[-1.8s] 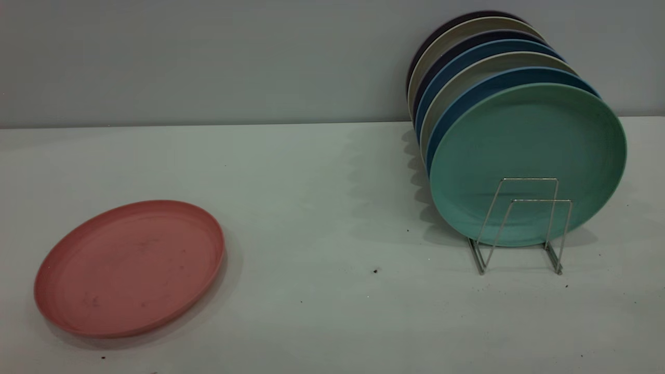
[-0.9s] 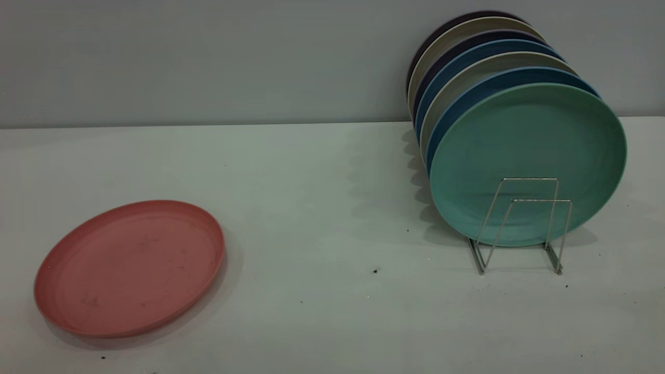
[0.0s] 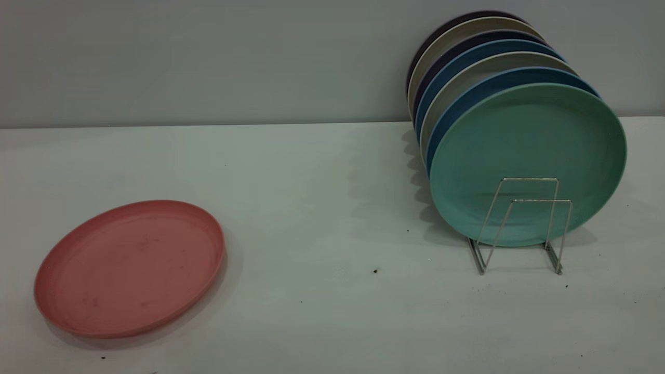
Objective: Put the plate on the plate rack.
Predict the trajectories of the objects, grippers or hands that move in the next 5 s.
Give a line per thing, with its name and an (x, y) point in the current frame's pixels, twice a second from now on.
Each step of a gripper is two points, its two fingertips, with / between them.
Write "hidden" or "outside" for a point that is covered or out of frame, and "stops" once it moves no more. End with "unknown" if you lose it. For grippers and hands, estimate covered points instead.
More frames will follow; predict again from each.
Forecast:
pink plate: (130, 268) (130, 268) (130, 268) (130, 268) (130, 268) (130, 268) (130, 268) (135, 267) (150, 240) (191, 197) (275, 201)
robot's left gripper: outside outside outside outside/(1, 253) outside/(25, 246) outside/(29, 272) (27, 295)/(60, 274) (51, 285)/(68, 273) (71, 276)/(72, 275) (109, 197)/(110, 197) (200, 205)/(201, 205)
robot's right gripper: outside outside outside outside outside outside outside outside outside (640, 121)/outside (537, 148)/(563, 163)

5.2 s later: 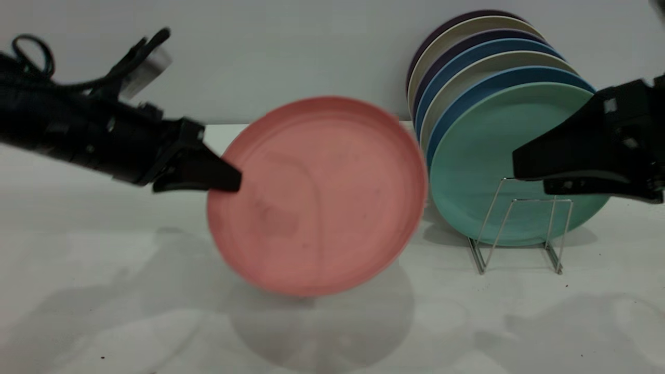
pink plate: (317, 196) (372, 187) (427, 180) (440, 165) (501, 140) (562, 115) (603, 98) (585, 108) (566, 117) (551, 160) (542, 185)
robot's left gripper: (235, 184)/(236, 183) (285, 172)/(286, 172) (327, 166)/(328, 166) (335, 139)/(338, 138) (215, 118)/(225, 104) (161, 159)/(175, 147) (160, 159)/(174, 148) (158, 161)/(172, 149) (156, 162)/(170, 151) (155, 162)/(170, 151) (108, 174)/(127, 166)
robot's right gripper: (516, 165)/(541, 180) (492, 153)/(514, 169) (482, 152)/(495, 166) (496, 164)/(500, 167) (602, 153)/(604, 149) (657, 83)/(658, 75) (641, 31)/(642, 23) (604, 39)/(604, 32) (595, 72)/(595, 65) (579, 86)/(579, 64) (562, 64)/(581, 65)

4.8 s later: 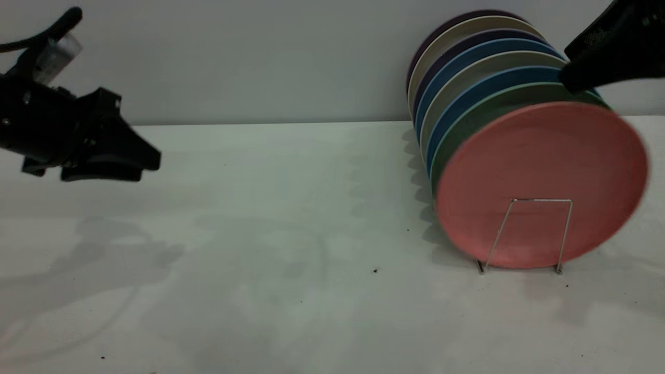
robot's left gripper: (144, 169)/(160, 159) outside/(17, 159) outside outside outside outside outside outside outside stops
robot's right gripper: (567, 83)/(571, 62) (585, 102)/(610, 115) outside outside outside outside outside outside outside outside outside

